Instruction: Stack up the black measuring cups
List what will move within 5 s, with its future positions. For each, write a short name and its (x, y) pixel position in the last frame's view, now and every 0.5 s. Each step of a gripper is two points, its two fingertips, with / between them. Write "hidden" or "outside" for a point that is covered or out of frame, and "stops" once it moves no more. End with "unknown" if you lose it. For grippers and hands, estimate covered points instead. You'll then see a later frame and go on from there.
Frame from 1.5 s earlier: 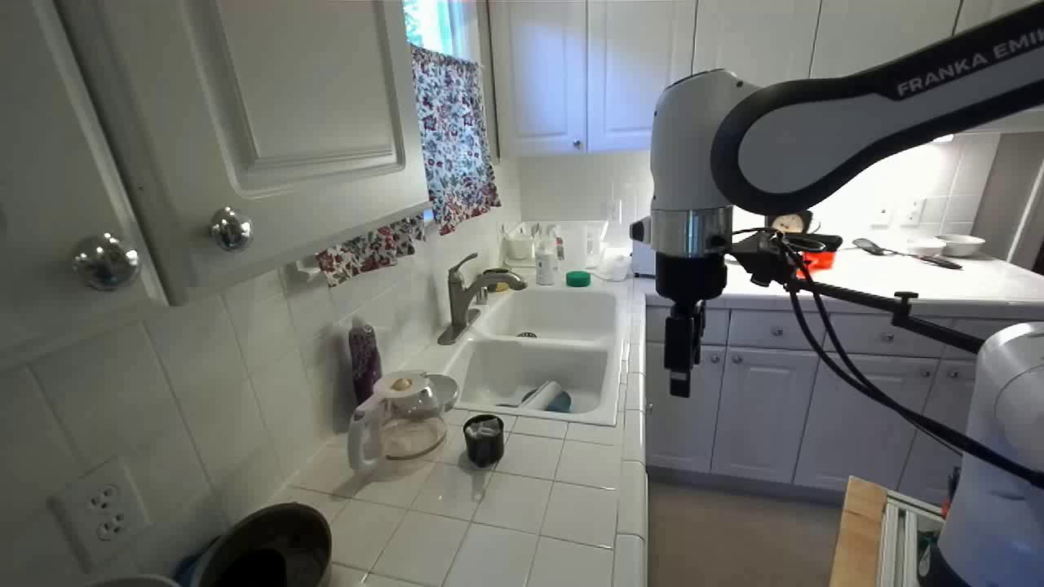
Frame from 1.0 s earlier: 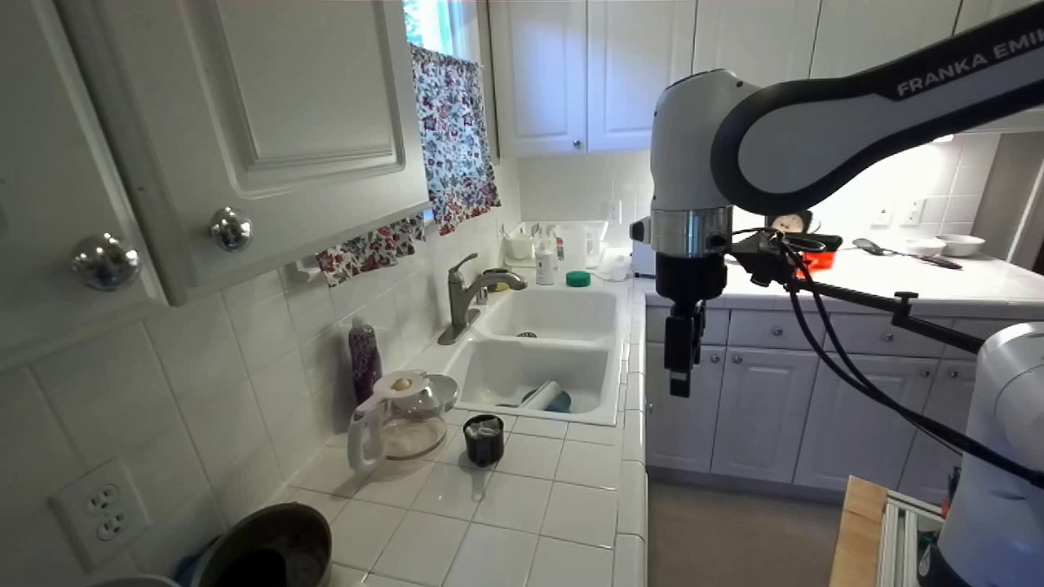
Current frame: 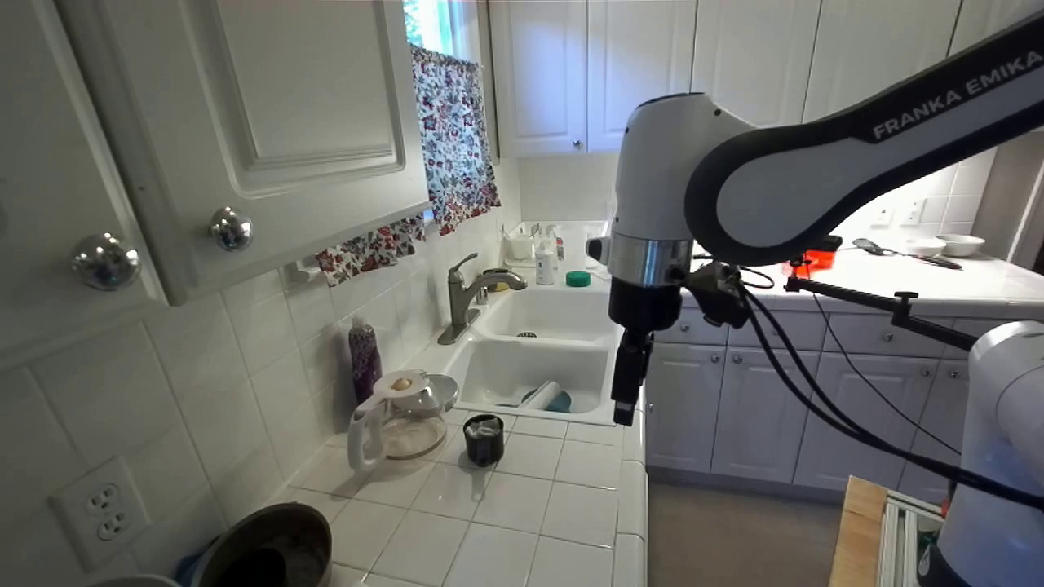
gripper: (634, 382)/(623, 419) (550, 423)/(530, 468) (491, 428)/(467, 479) (484, 431)/(460, 482) (457, 440)/(433, 491) (369, 485)/(344, 546) (294, 515)/(264, 585) (280, 526)/(256, 575) (261, 546)/(255, 559) (245, 549)/(244, 551) (235, 538)/(234, 539)

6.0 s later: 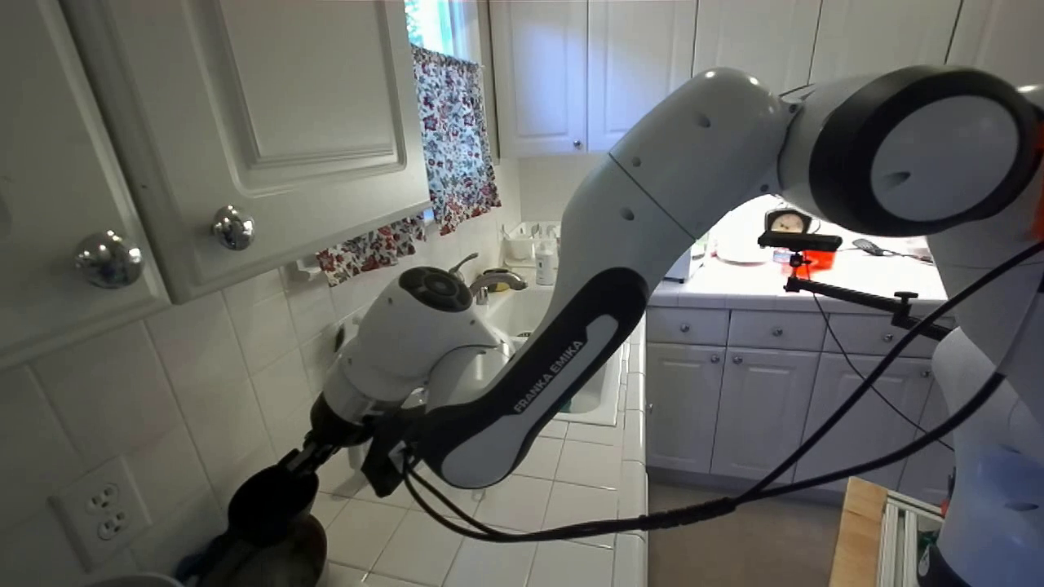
large black measuring cup: (266, 507) (377, 490) (469, 484) (515, 469) (531, 461) (521, 464) (498, 472) (475, 479) (454, 483) (440, 500) (438, 508)
gripper: (301, 473)/(300, 474) (412, 448)/(411, 449) (509, 464)/(508, 465) (548, 446)/(547, 447) (566, 442)/(565, 443) (555, 451)/(553, 451) (532, 459)/(531, 459) (497, 462)/(496, 462) (481, 460)/(479, 461) (469, 476)/(468, 477) (471, 478)/(462, 483)

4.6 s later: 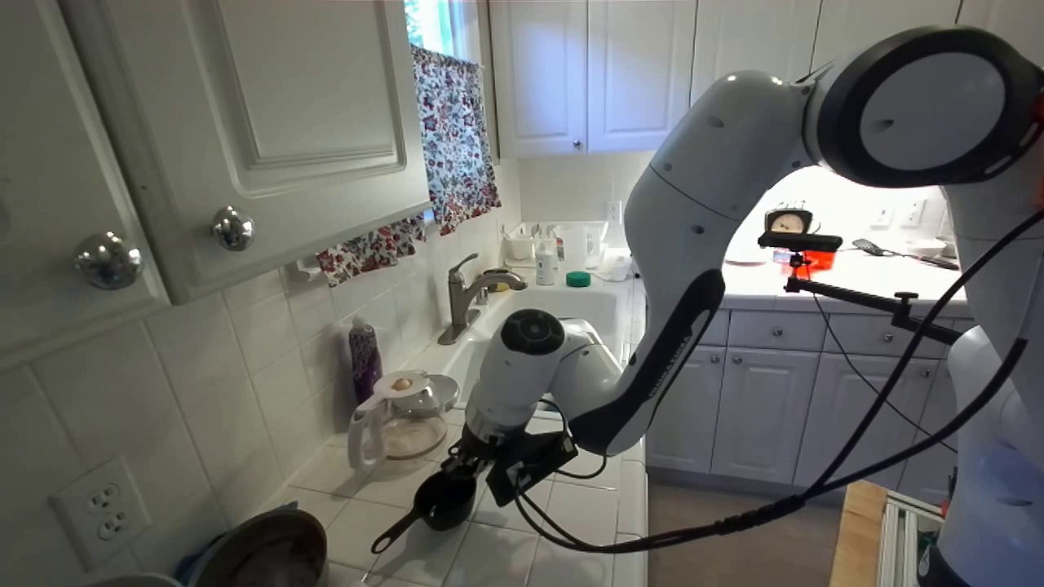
gripper: (468, 479)/(466, 479) (473, 476)/(460, 485) (482, 454)/(447, 473) (506, 449)/(475, 468) (549, 442)/(512, 475) (543, 442)/(519, 482) (523, 402)/(519, 442) (506, 409)/(509, 434) (506, 421)/(507, 427) (505, 420)/(507, 429) (493, 407)/(501, 435)

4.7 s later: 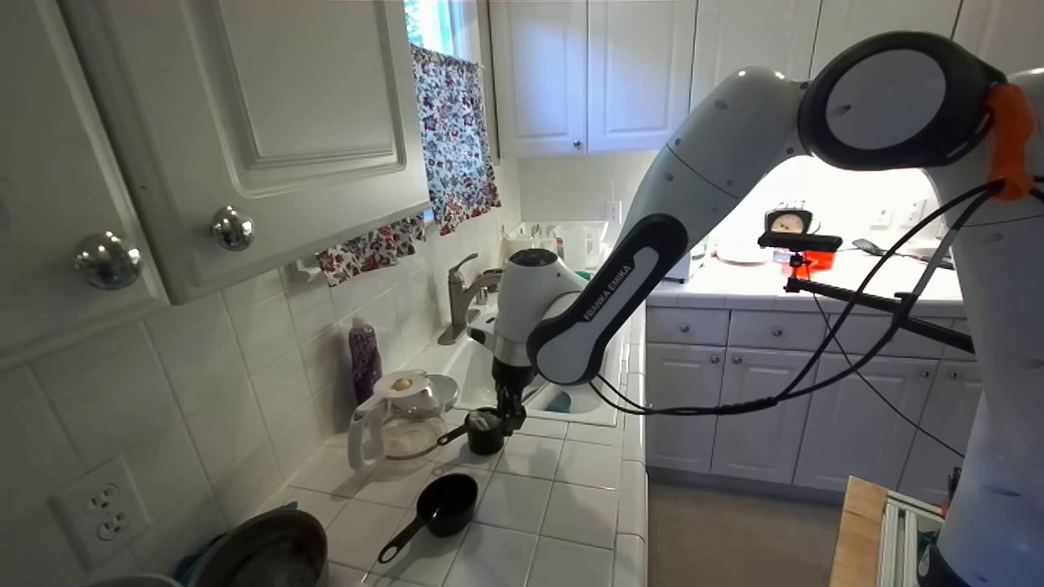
small black measuring cup with white contents: (480, 430) (480, 431) (481, 432) (477, 434) (466, 437) (455, 427) (450, 454) (446, 477) (448, 484) stops
gripper: (501, 415)/(506, 433) (485, 403)/(496, 436) (483, 423)/(489, 440) (486, 434)/(487, 436) (471, 440)/(471, 442) (459, 426)/(459, 428) (460, 452)/(459, 455) (454, 488)/(454, 490) (458, 489)/(459, 491) (465, 493)/(466, 495) (463, 487)/(466, 500)

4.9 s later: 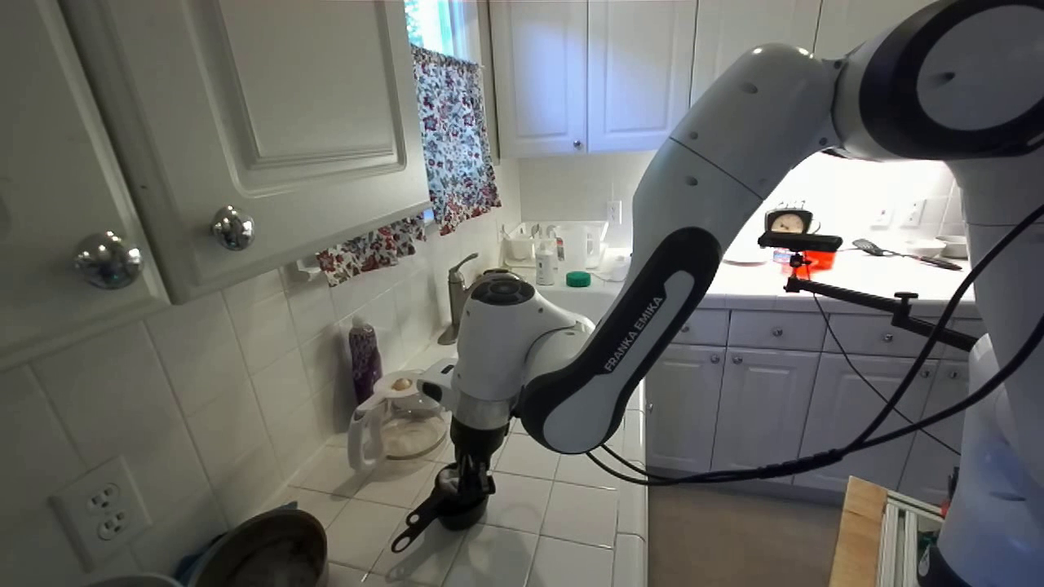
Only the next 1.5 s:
gripper: (464, 490)/(466, 499) (458, 462)/(466, 496) (460, 407)/(453, 450) (530, 372)/(508, 404)

